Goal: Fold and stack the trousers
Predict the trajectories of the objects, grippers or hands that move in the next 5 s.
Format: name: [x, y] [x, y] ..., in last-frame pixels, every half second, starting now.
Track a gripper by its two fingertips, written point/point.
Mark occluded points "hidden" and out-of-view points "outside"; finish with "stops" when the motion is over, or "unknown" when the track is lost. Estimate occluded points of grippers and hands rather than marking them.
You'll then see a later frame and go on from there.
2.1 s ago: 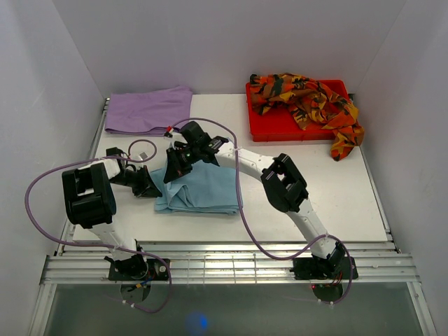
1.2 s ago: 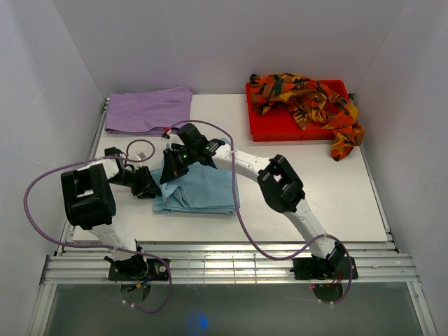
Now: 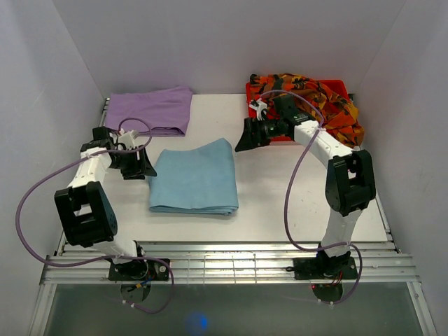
light blue trousers: [195, 179] [194, 179] [189, 179] [184, 179] [184, 178] [184, 179] [184, 182] [183, 181] [186, 181] stops
robot's left gripper: [146, 177]/[157, 174] [159, 174]/[161, 173] [152, 165]/[152, 165] [151, 182]/[151, 182] [153, 178]/[153, 178] [155, 172]/[155, 172] [152, 168]/[152, 168] [153, 166]/[153, 166] [144, 144]/[156, 145] [169, 145]/[179, 147] [176, 141]/[176, 141]
robot's right gripper: [234, 150]/[244, 148] [238, 161]/[248, 162] [234, 166]/[242, 167] [228, 143]/[235, 141] [218, 140]/[225, 134] [210, 155]/[215, 147] [221, 173]/[222, 169] [223, 174]/[223, 173] [227, 177]/[228, 176] [228, 178]/[229, 178] [229, 180]/[230, 178]

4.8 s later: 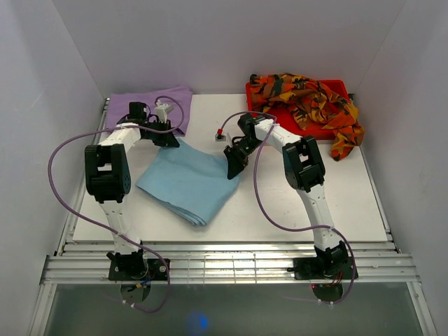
light blue trousers: [188, 181] [187, 179] [183, 175] [180, 170] [182, 171] [190, 174] [195, 173] [197, 172] stops
robot's left gripper: [178, 145]/[178, 145] [174, 143]/[174, 143] [167, 140]/[172, 140] [133, 149]/[148, 143] [143, 178]/[147, 177] [159, 185]/[159, 185] [149, 167]/[156, 165] [170, 196]/[172, 193] [158, 182]/[164, 178] [148, 190]/[161, 182] [163, 178]/[169, 172]
robot's right gripper: [229, 179]/[229, 178] [229, 180]/[230, 178] [233, 175]/[237, 165] [239, 153]/[247, 142] [206, 187]/[208, 177] [222, 199]/[224, 191] [224, 182]/[227, 171] [227, 205]/[228, 205] [232, 188]/[237, 184] [242, 181]/[254, 179] [232, 175]/[243, 173]

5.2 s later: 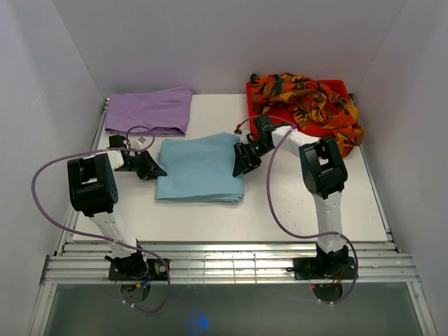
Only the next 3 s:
light blue trousers: [200, 169] [192, 157] [178, 131] [161, 114] [147, 111] stops
robot's left gripper: [165, 175]/[166, 175] [157, 164]/[157, 164] [145, 138]/[145, 138] [121, 106]/[121, 106] [112, 122]/[112, 122] [113, 115]/[113, 115] [102, 120]/[117, 114]
robot's right gripper: [233, 176]/[239, 175] [225, 162]/[226, 162] [212, 134]/[213, 134] [193, 108]/[194, 107] [181, 116]/[182, 115] [182, 113]/[183, 112] [200, 107]/[216, 99]

